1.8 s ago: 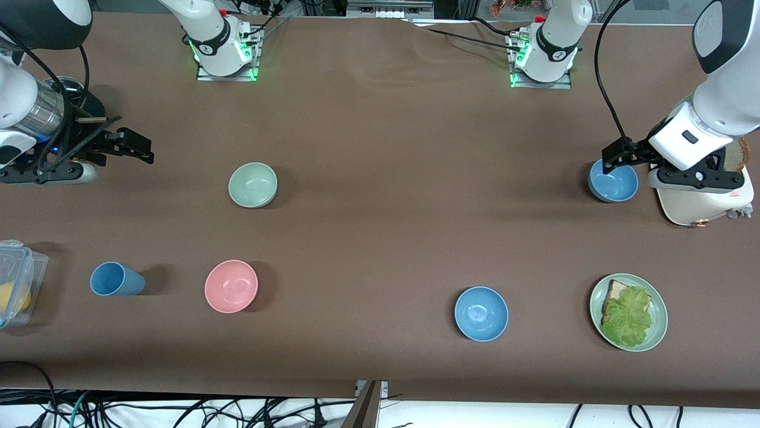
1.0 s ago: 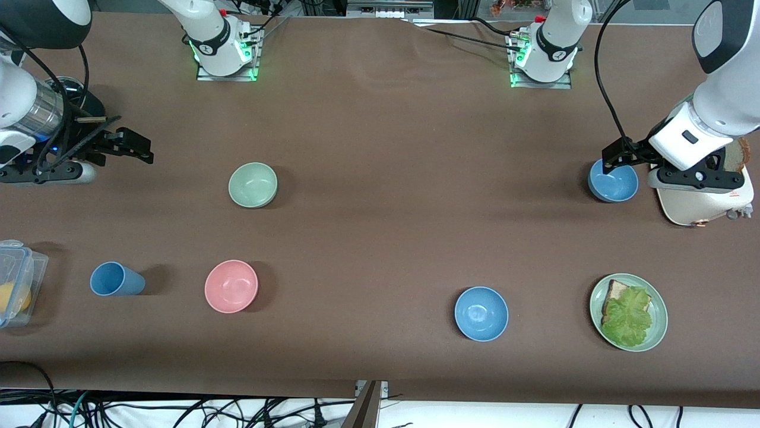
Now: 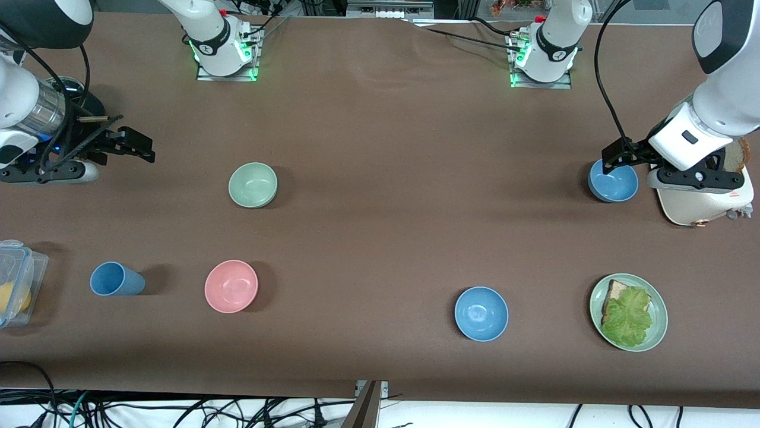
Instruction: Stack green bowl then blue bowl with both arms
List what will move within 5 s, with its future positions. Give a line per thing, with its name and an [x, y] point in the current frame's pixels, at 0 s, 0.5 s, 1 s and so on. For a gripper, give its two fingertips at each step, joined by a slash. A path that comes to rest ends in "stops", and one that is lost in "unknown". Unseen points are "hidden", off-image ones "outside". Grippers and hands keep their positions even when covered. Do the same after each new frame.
robot's right gripper: [108, 161]/[151, 158] [107, 161]/[151, 158] [107, 161]/[150, 158] [107, 161]/[150, 158] [107, 161]/[150, 158] [116, 166]/[158, 164] [139, 178]/[178, 175] [179, 176]/[213, 173] [205, 184]/[235, 181] [218, 191]/[247, 188] [235, 192]/[244, 191]

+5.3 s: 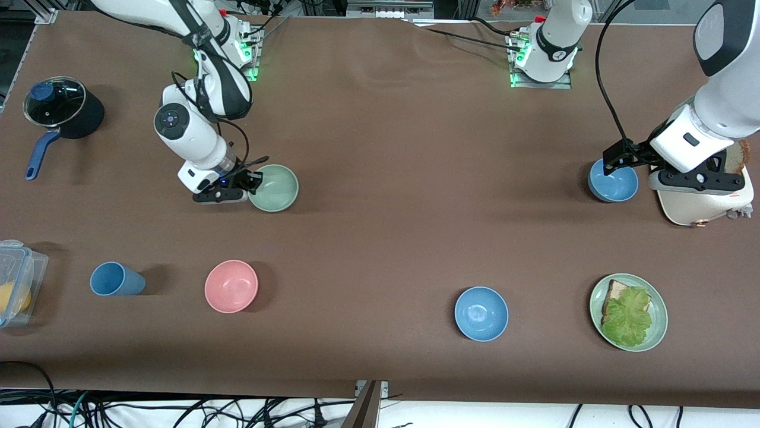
green bowl: [273, 188] [341, 202] [404, 209] stops
robot's left gripper: [606, 171]/[651, 175] [606, 171]/[651, 175] [607, 171]/[651, 175] [607, 171]/[651, 175] [607, 171]/[651, 175] [606, 171]/[651, 175] [604, 177]/[647, 180] [610, 171]/[651, 179] [615, 169]/[652, 177] [604, 177]/[637, 191] [615, 185]/[642, 204]
robot's right gripper: [252, 191]/[253, 191] [318, 203]/[319, 203] [382, 204]/[383, 204] [375, 209]/[390, 213] [305, 225]/[338, 234] [208, 213]/[245, 221] [134, 179]/[175, 186] [107, 170]/[150, 174] [78, 168]/[123, 168] [77, 167]/[122, 167] [85, 167]/[130, 166]

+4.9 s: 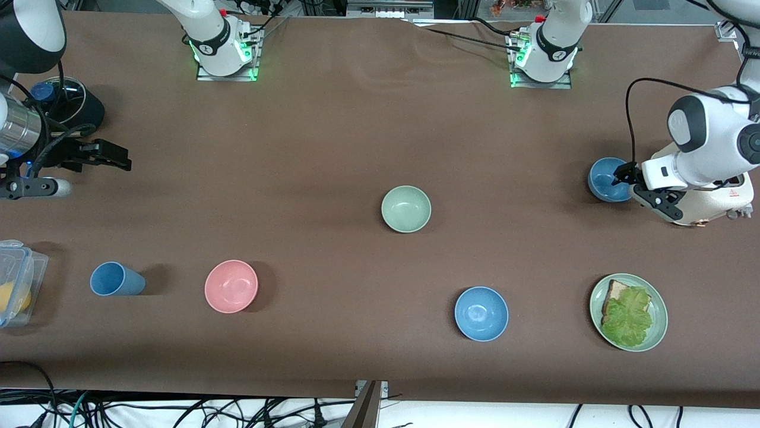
blue bowl: [613, 180] [613, 180] [610, 189] [616, 181] [555, 176] [464, 176] [413, 188] [400, 197] [403, 200] [405, 204] [407, 206]
robot's left gripper: [616, 183]/[643, 202] [614, 193]/[634, 210] [626, 206]/[629, 208] [633, 200]/[634, 201] [583, 200]/[585, 201] [485, 188]/[487, 189] [423, 204]/[425, 205] [420, 213]/[422, 214] [431, 223]/[433, 224] [427, 220]/[428, 221] [424, 217]/[427, 220]

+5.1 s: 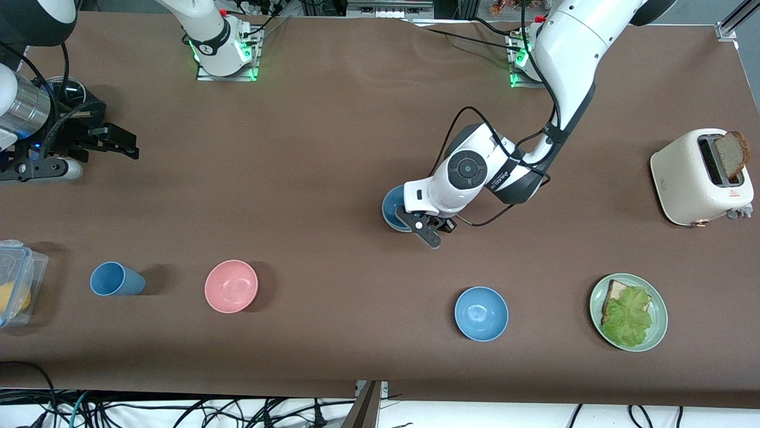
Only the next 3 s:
robot's left gripper: [422, 216]/[428, 221] [432, 209]/[457, 229] [513, 187]/[553, 206] [584, 182]/[632, 195] [619, 177]/[666, 182] [602, 169]/[649, 175] [600, 170]/[646, 176]

